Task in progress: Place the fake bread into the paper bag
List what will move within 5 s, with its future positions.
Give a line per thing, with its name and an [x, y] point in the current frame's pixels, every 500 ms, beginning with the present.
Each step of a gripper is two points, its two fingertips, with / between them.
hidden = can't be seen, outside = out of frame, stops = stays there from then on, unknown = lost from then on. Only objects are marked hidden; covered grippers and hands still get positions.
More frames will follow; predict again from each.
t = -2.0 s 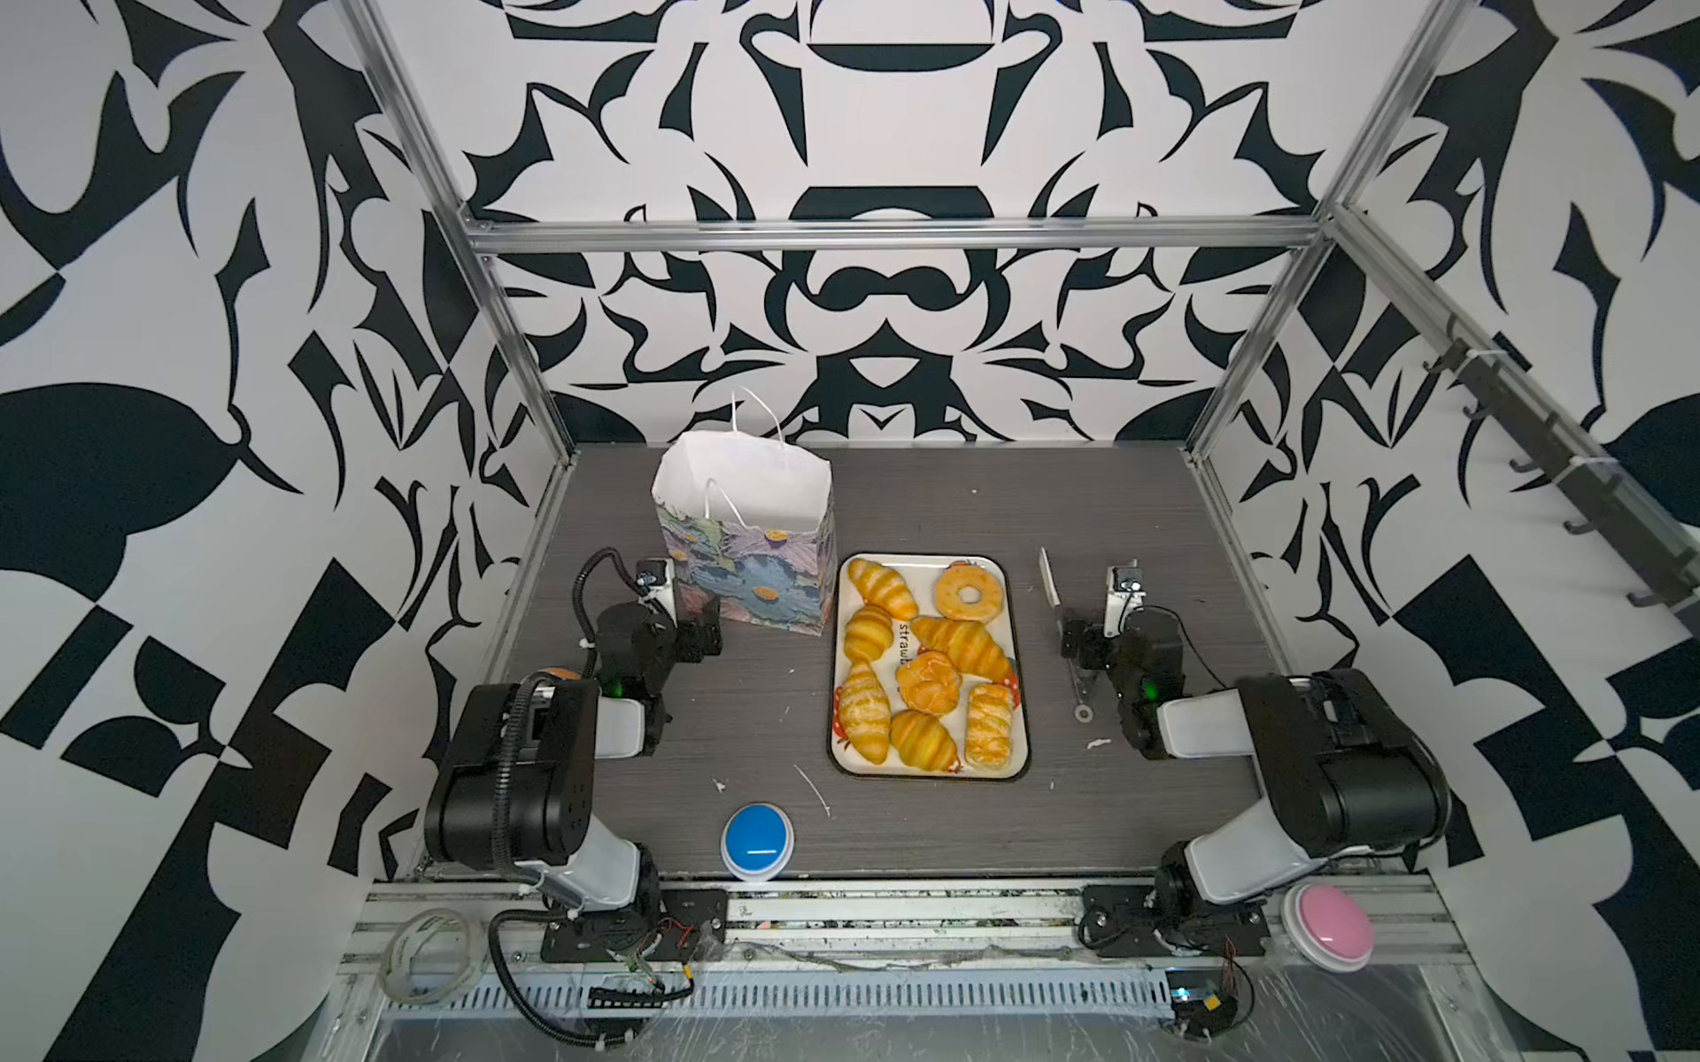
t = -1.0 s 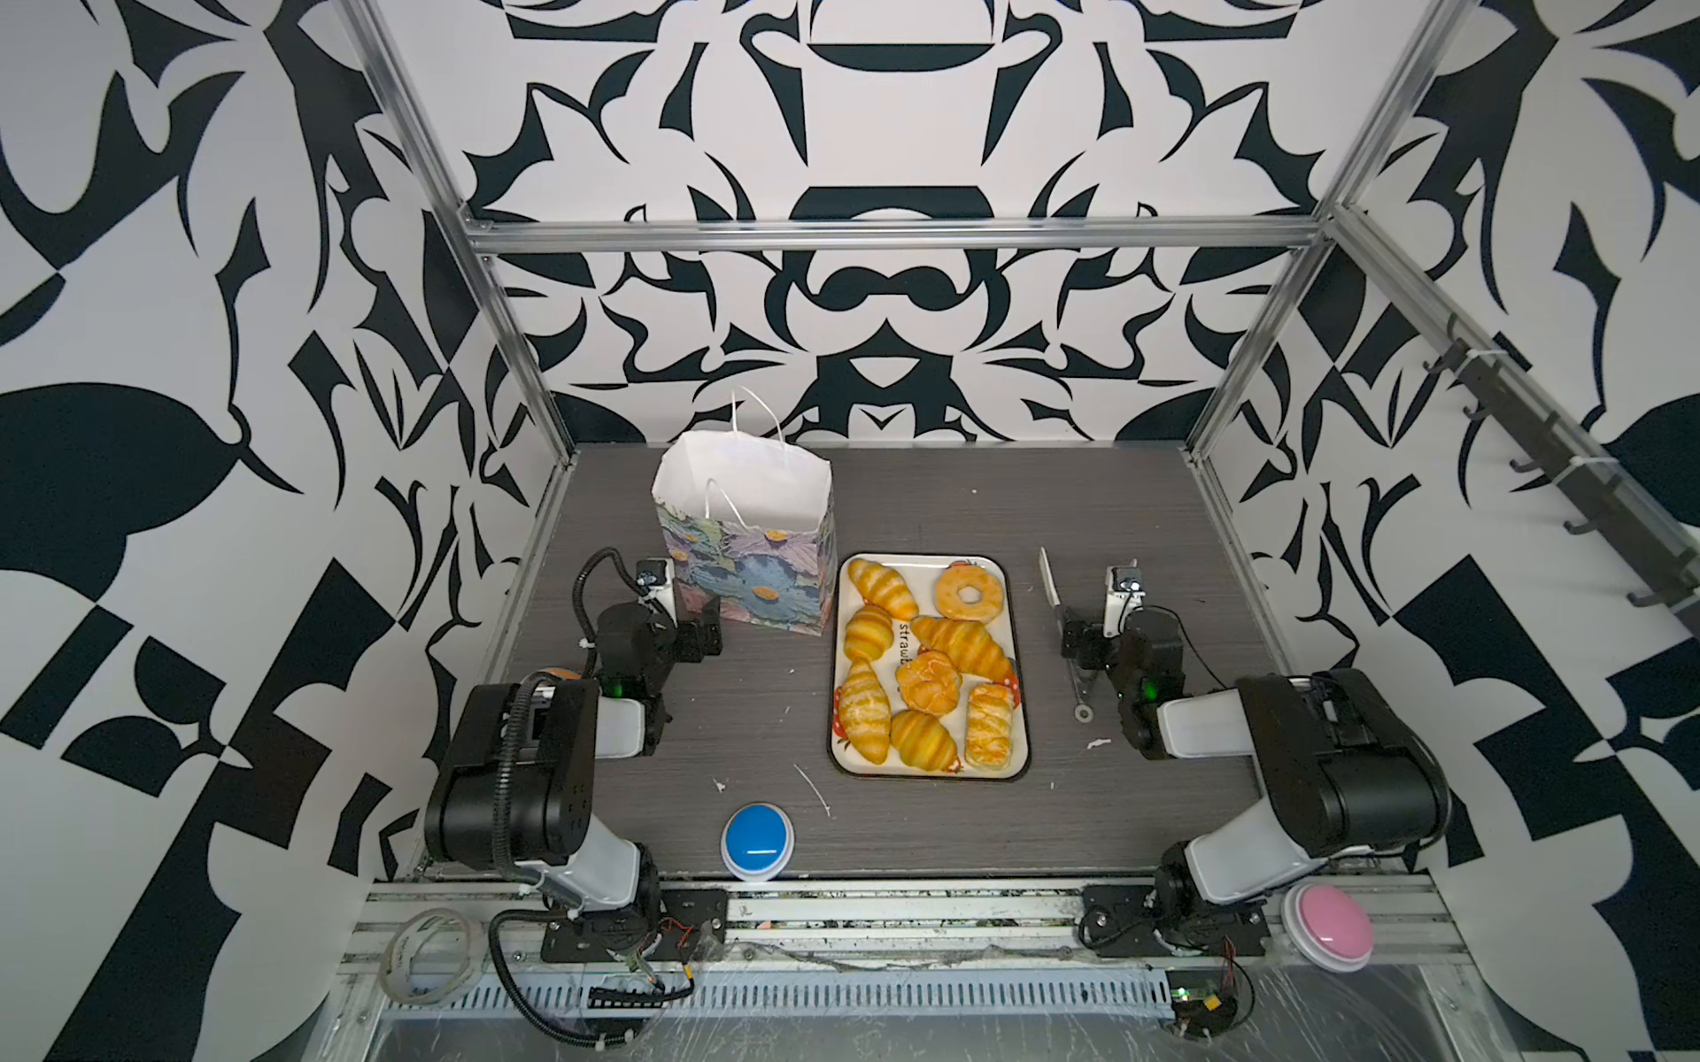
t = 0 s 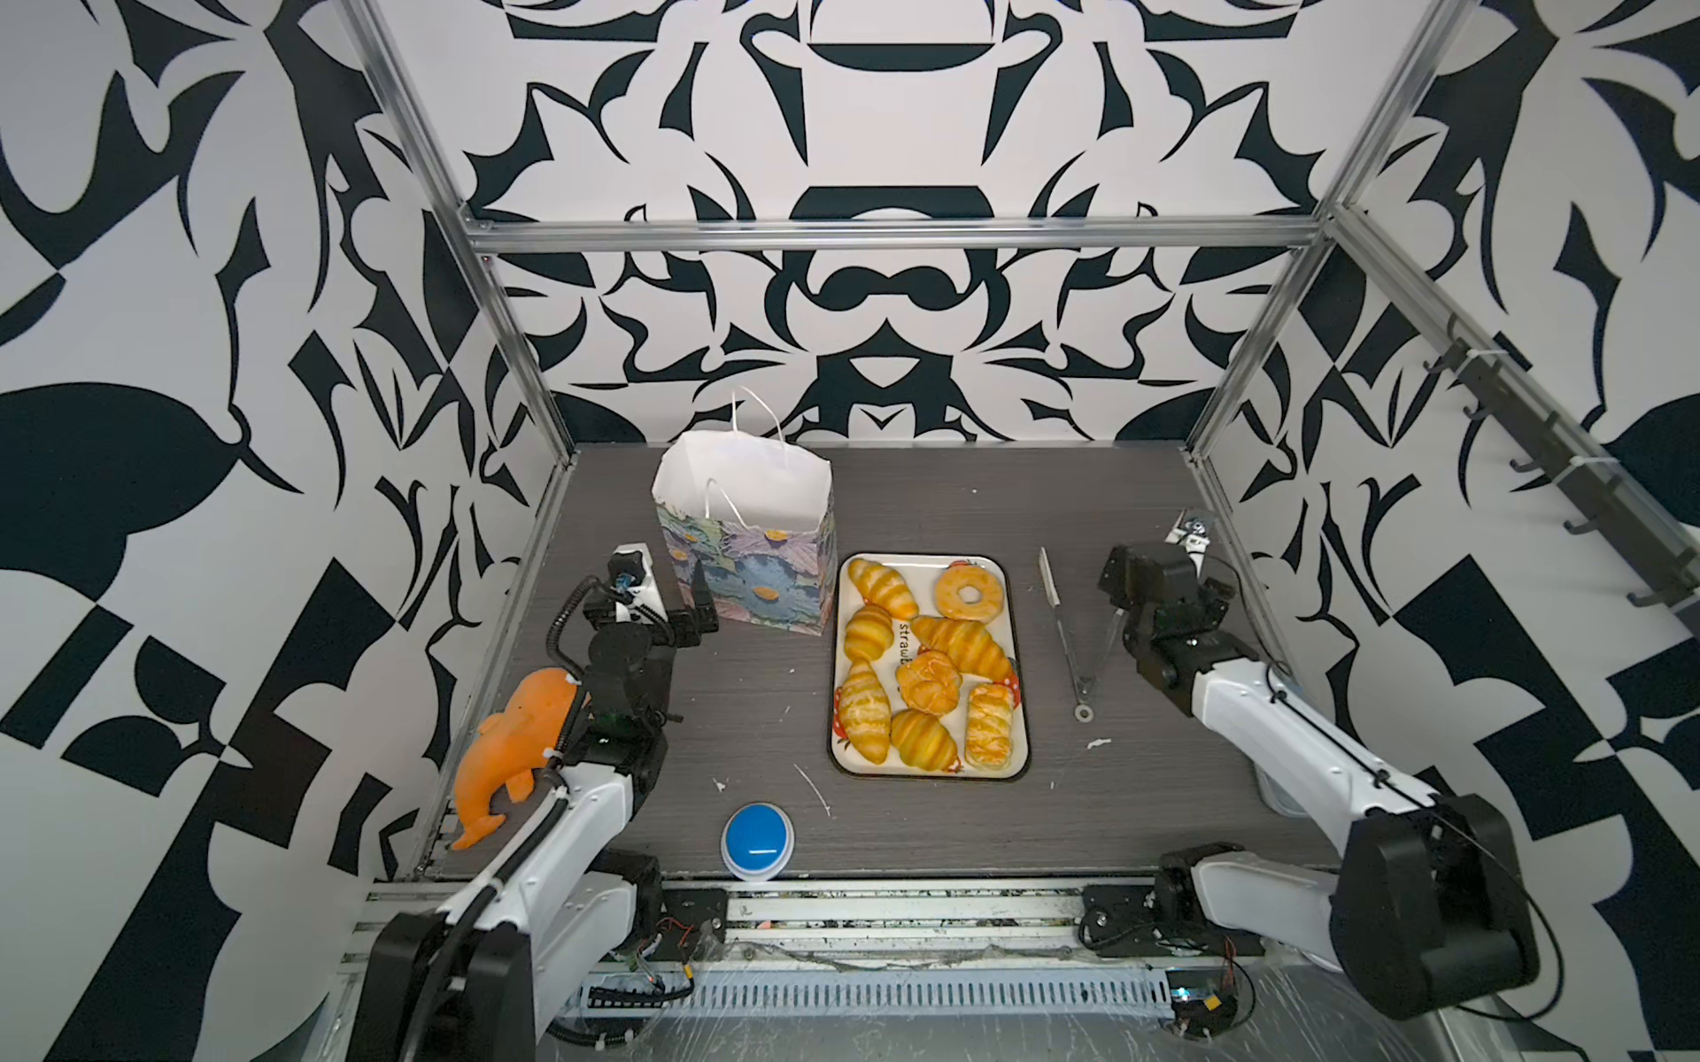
robot's left gripper: [620, 572]/[694, 563] [644, 614]/[712, 597] [690, 678]/[749, 663] [702, 675]/[756, 662] stops
robot's right gripper: [1130, 555]/[1203, 582] [1113, 600]/[1188, 623] [1071, 641]/[1141, 655] [1055, 643]/[1123, 654] [1050, 642]/[1114, 652] [1056, 643]/[1113, 654] [1056, 645]/[1113, 657] [1054, 650]/[1111, 663] [1055, 645]/[1102, 657] [1062, 648]/[1100, 658] [1077, 638]/[1112, 648]

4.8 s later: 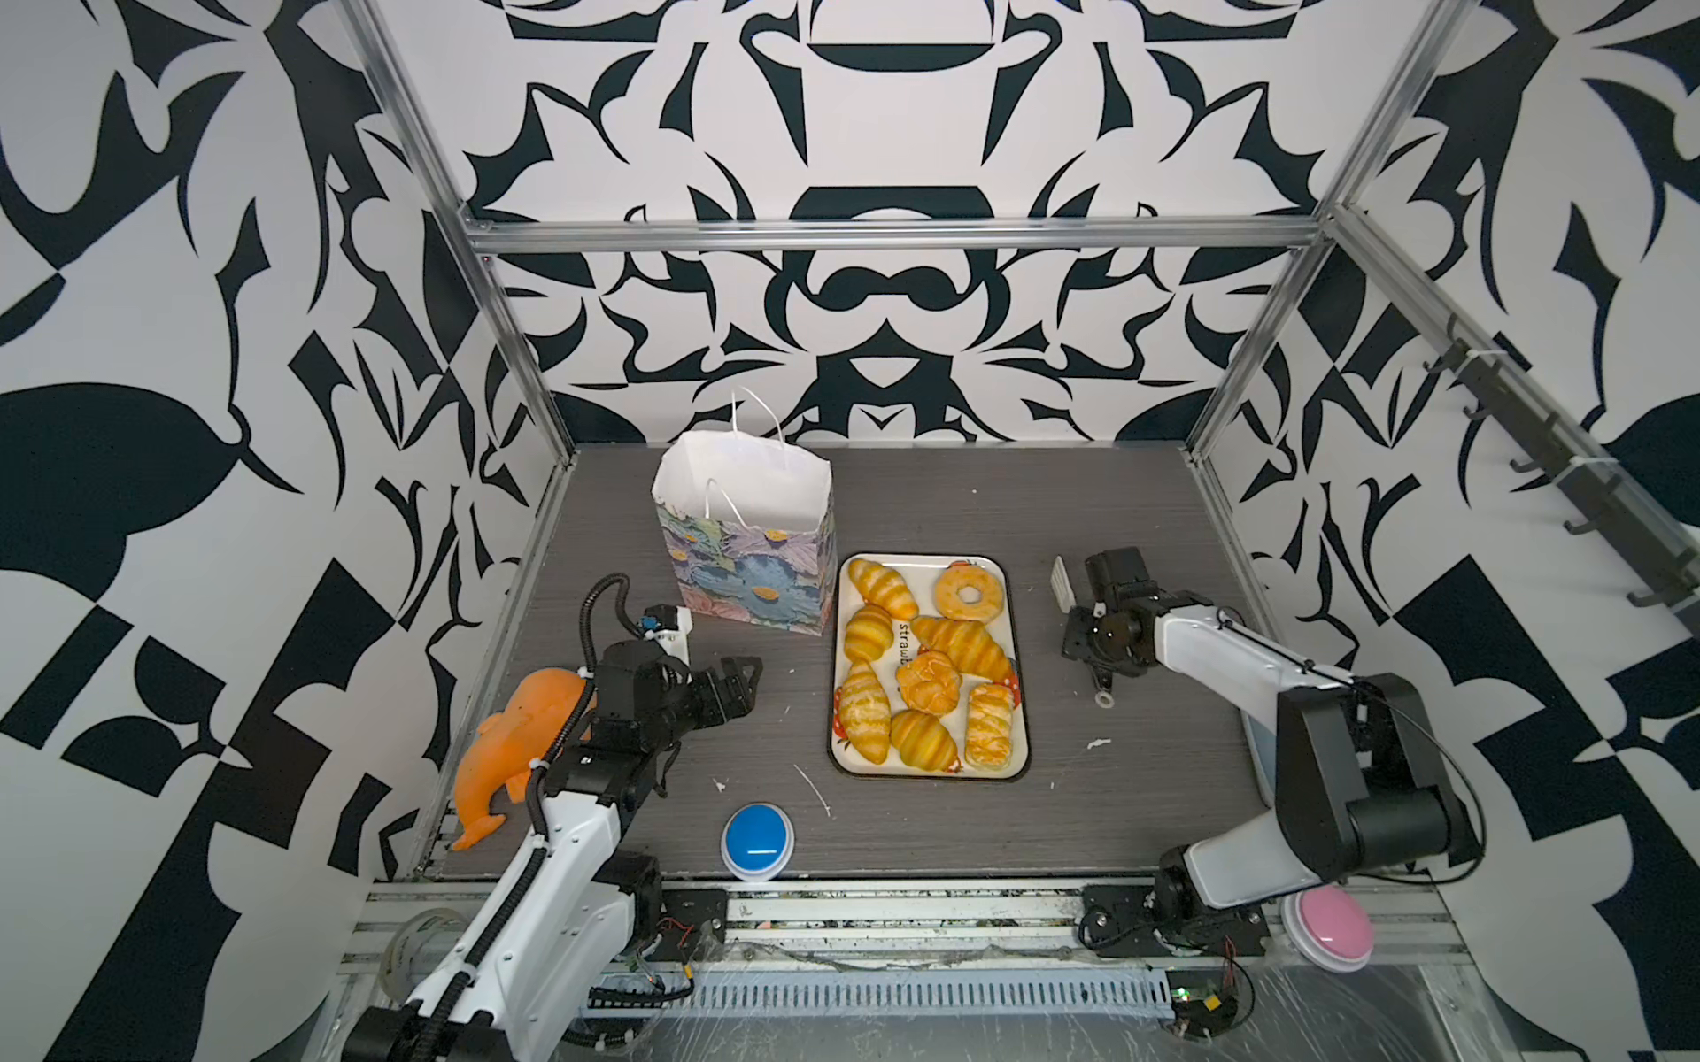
metal tongs with cream tips: [1089, 624] [1102, 619] [1098, 609] [1094, 600] [1092, 596] [1084, 602] [1068, 611] [1054, 618] [1041, 625] [1033, 628] [1022, 627]
robot's left gripper: [705, 673]/[757, 661] [702, 674]/[751, 663] [683, 609]/[732, 599] [725, 533]/[760, 524] [735, 502]/[765, 490] [725, 483]/[738, 479] [701, 487]/[711, 485] [707, 496]/[737, 489] [732, 480]/[743, 477] [712, 496]/[714, 495] [692, 515]/[695, 515]
robot's right gripper: [1071, 644]/[1107, 655] [1084, 639]/[1118, 648] [1077, 614]/[1113, 621] [1067, 615]/[1102, 619] [1065, 616]/[1101, 621] [1059, 621]/[1091, 625] [1040, 636]/[1071, 637] [1024, 650]/[1054, 649] [1014, 650]/[1044, 649] [1010, 652]/[1041, 650] [1003, 659]/[1032, 656]

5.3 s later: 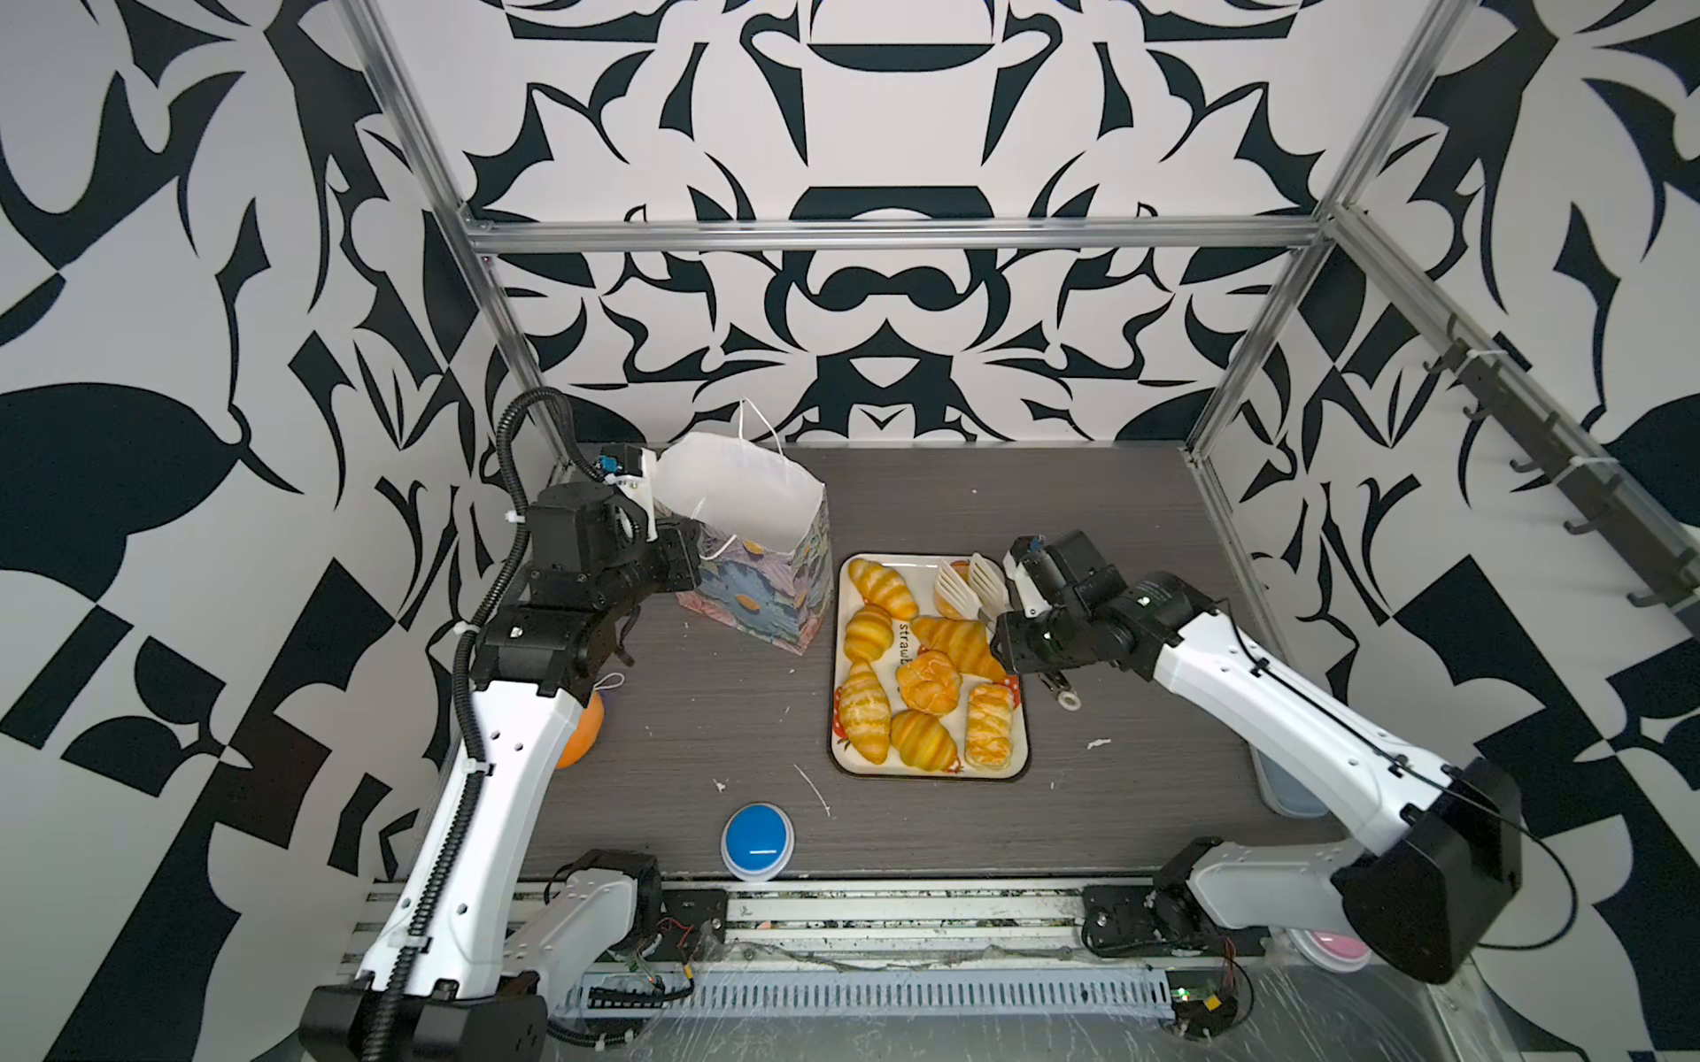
metal tongs with cream tips: [1012, 624] [975, 609] [943, 597] [933, 598] [929, 600] [932, 587] [951, 558] [959, 526] [924, 505] [863, 512] [827, 517]
striped oblong bread roll: [882, 587] [882, 587] [882, 587] [882, 587] [882, 586] [884, 569] [894, 530] [891, 483] [851, 457] [792, 471] [760, 480]
robot's right gripper: [992, 651]/[1022, 648] [952, 632]/[979, 625] [931, 630]/[963, 620] [922, 624]/[953, 614] [922, 630]/[948, 621] [927, 622]/[948, 614] [945, 587]/[967, 580] [954, 549]/[978, 541] [911, 523]/[935, 513] [849, 536]/[872, 524] [826, 546]/[848, 534]

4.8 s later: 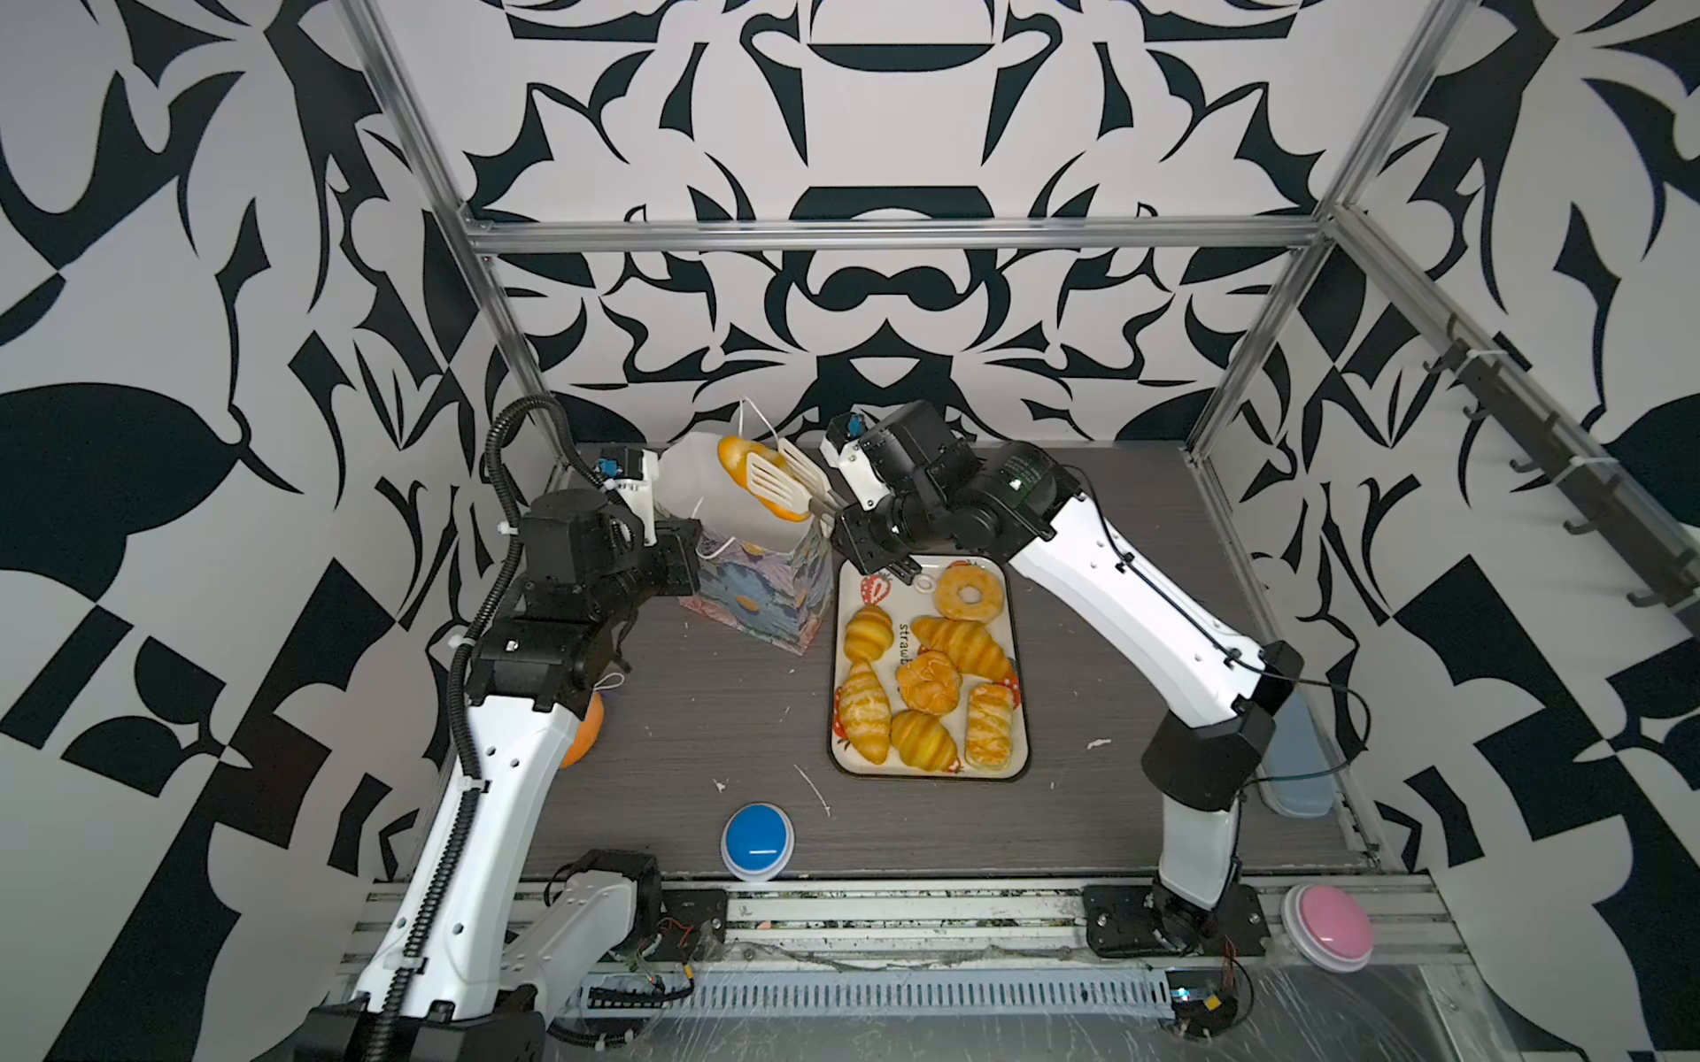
metal tongs with cream tips: [831, 515] [820, 520] [813, 522] [824, 513] [853, 494] [940, 511] [1028, 528] [1044, 560] [1037, 585] [1030, 599] [1025, 604]
striped oblong bread roll: [762, 478] [757, 483] [747, 501] [736, 523] hidden hidden hidden hidden hidden hidden hidden
robot's right gripper: [833, 543]/[856, 531] [817, 551]/[842, 539] [813, 552]/[844, 537] [812, 550]/[845, 534] [845, 531]/[879, 514] [918, 543]/[954, 527] [1008, 556]/[1045, 550] [1028, 586]/[1064, 585] [1018, 613]/[1052, 613] [1017, 624]/[1050, 625] [1014, 632]/[1043, 633]

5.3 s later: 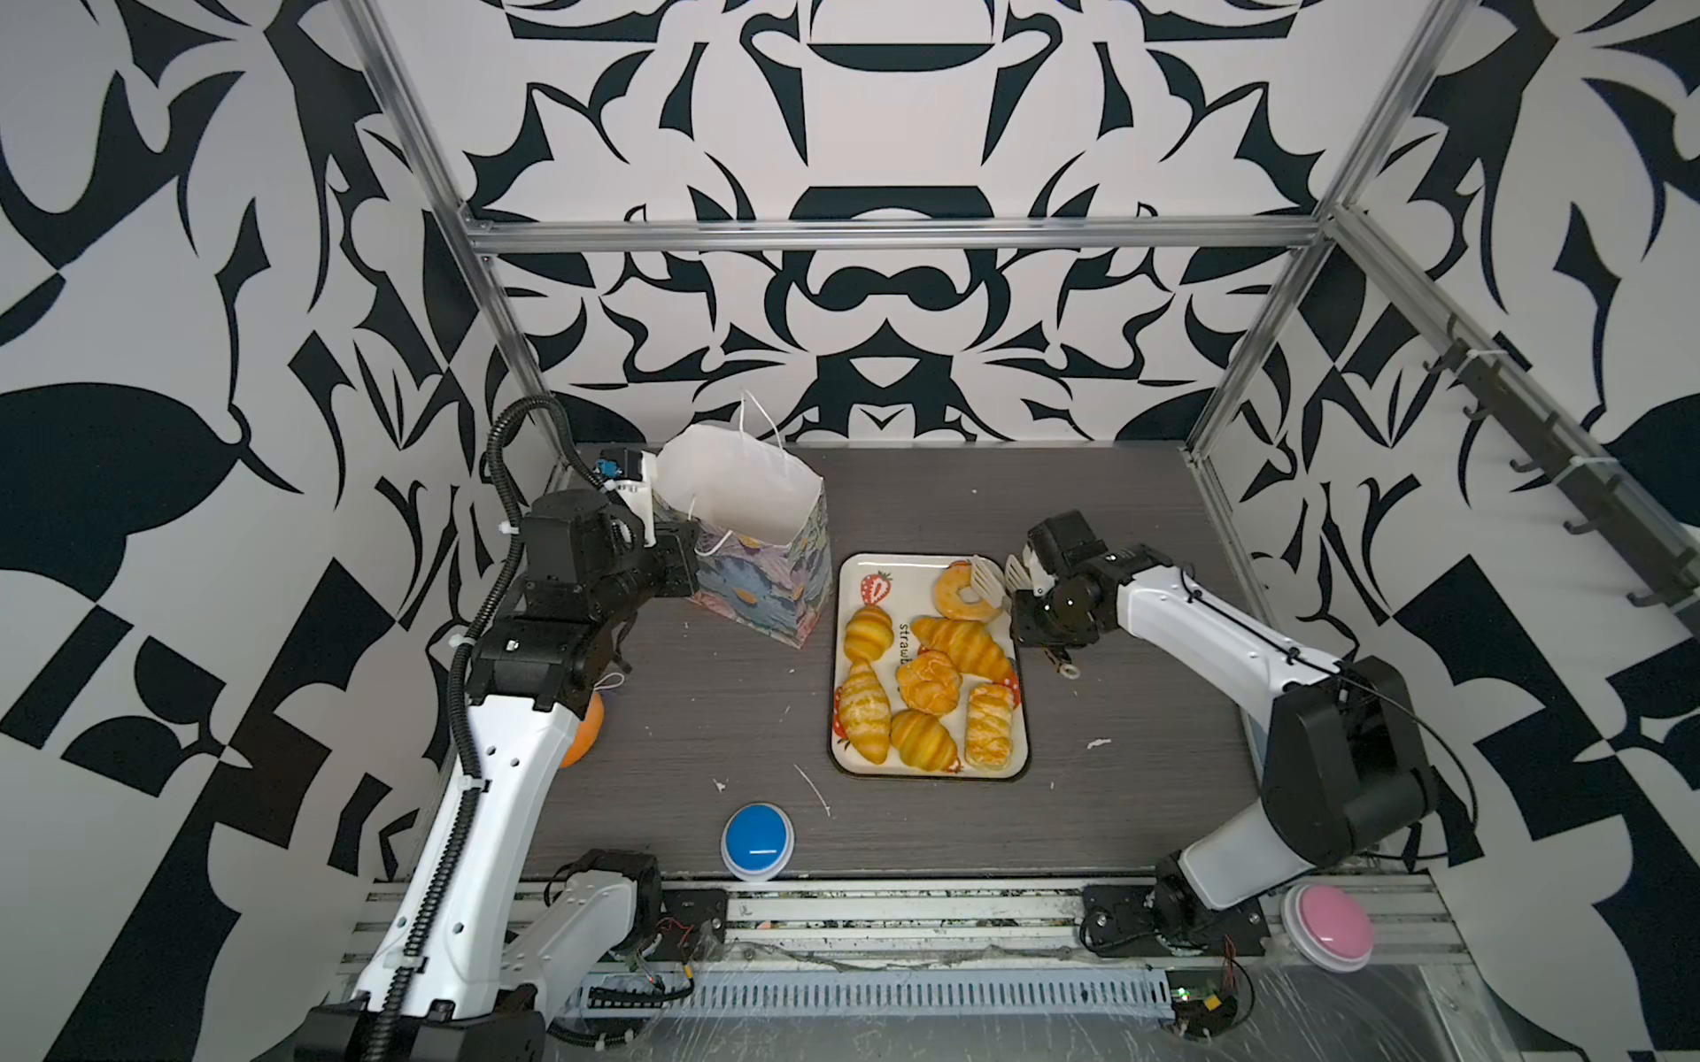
metal tongs with cream tips: [1023, 608] [1020, 608] [1017, 611] [1020, 611] [1023, 611] [1021, 613] [1020, 613] [1026, 611] [1032, 588] [1032, 558] [984, 525]
ring-shaped bread: [967, 592] [967, 592] [967, 592] [967, 592] [967, 592] [967, 592] [967, 592] [971, 590] [970, 560] [959, 522] [898, 485]
robot's right gripper: [1012, 634]/[1041, 635] [1011, 636]/[1040, 636] [1013, 638]/[1040, 638] [1014, 638]/[1043, 639] [1016, 640]/[1044, 640] [1014, 643]/[1040, 643] [1016, 643]/[1038, 643] [1019, 639]/[1035, 639] [1027, 617]/[1042, 617] [1019, 583]/[1034, 582] [975, 542]/[991, 539]

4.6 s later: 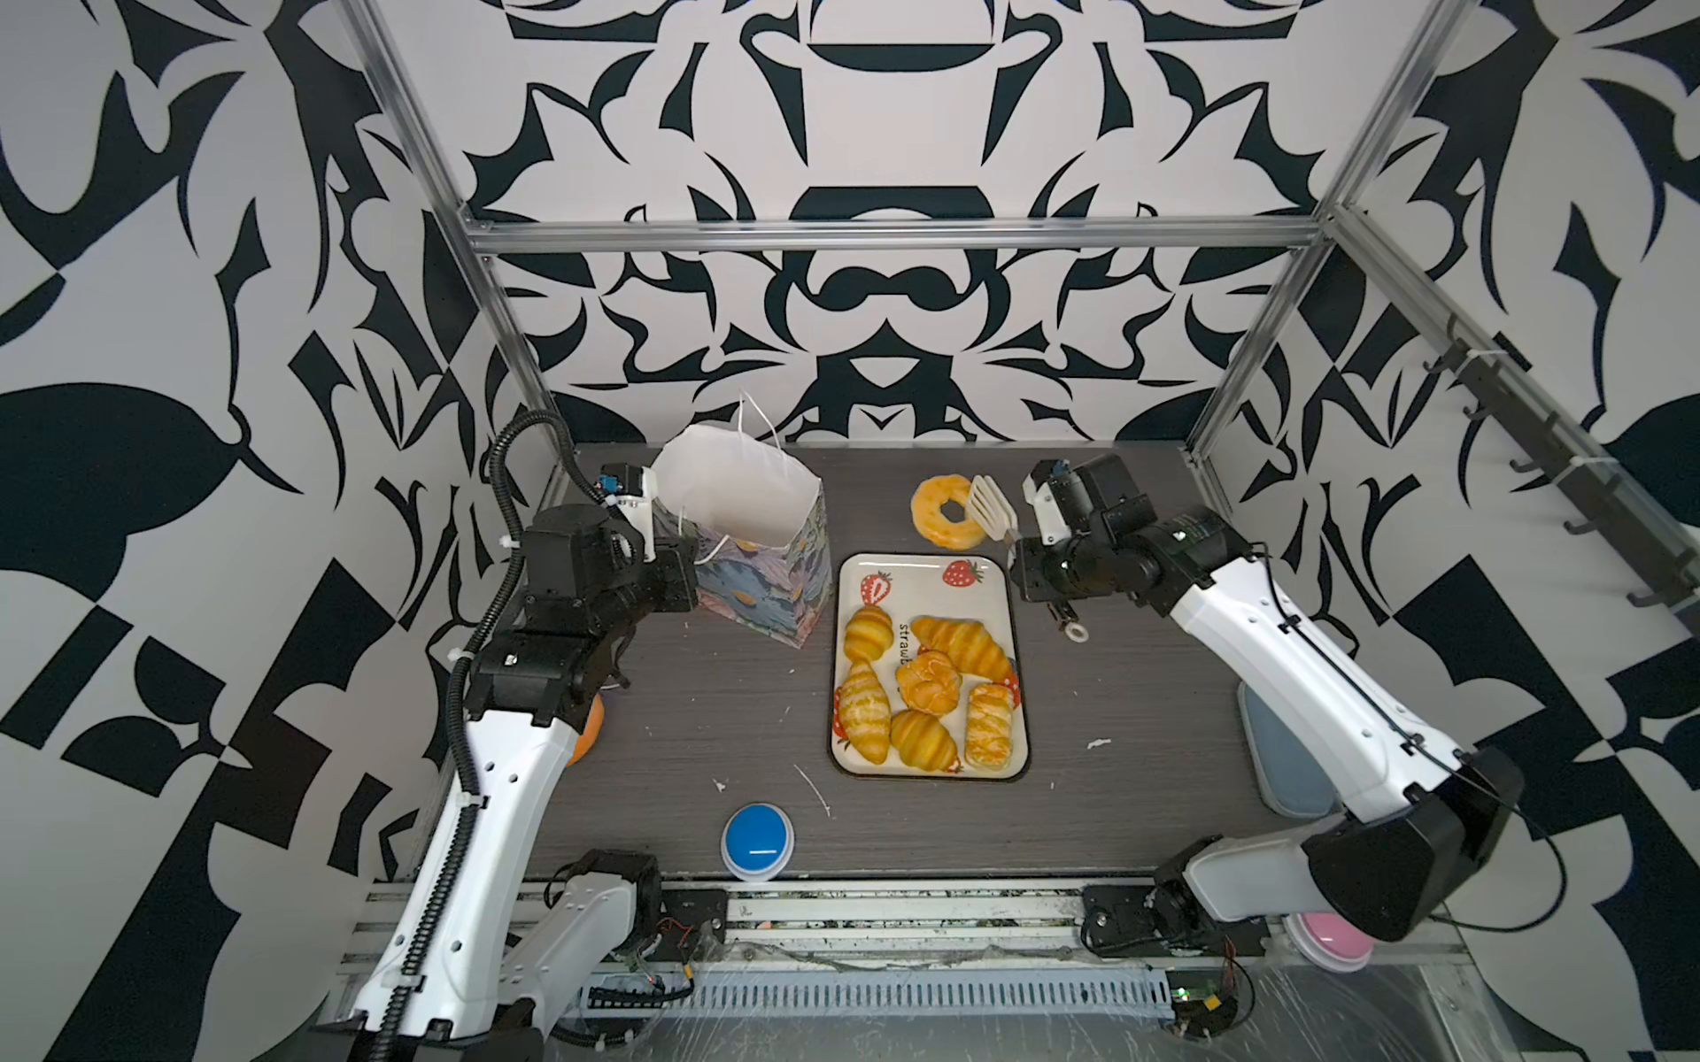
metal tongs with cream tips: [1028, 550] [973, 519] [908, 506] [851, 511] [835, 512] [834, 512] [843, 507] [871, 500] [918, 528] [962, 581] [952, 599]
ring-shaped bread: [951, 512] [885, 478] [818, 469] [768, 486] [758, 491] [757, 529] [757, 559] [757, 566] [757, 566] hidden hidden
robot's right gripper: [1012, 575]/[1028, 574] [964, 539]/[980, 535] [905, 532]/[921, 526] [853, 545]/[869, 539] [837, 545]/[853, 538] [832, 550]/[853, 541] [834, 549]/[859, 539] [868, 531]/[895, 520] [912, 562]/[939, 551] [953, 612]/[979, 602] [951, 631]/[975, 622]

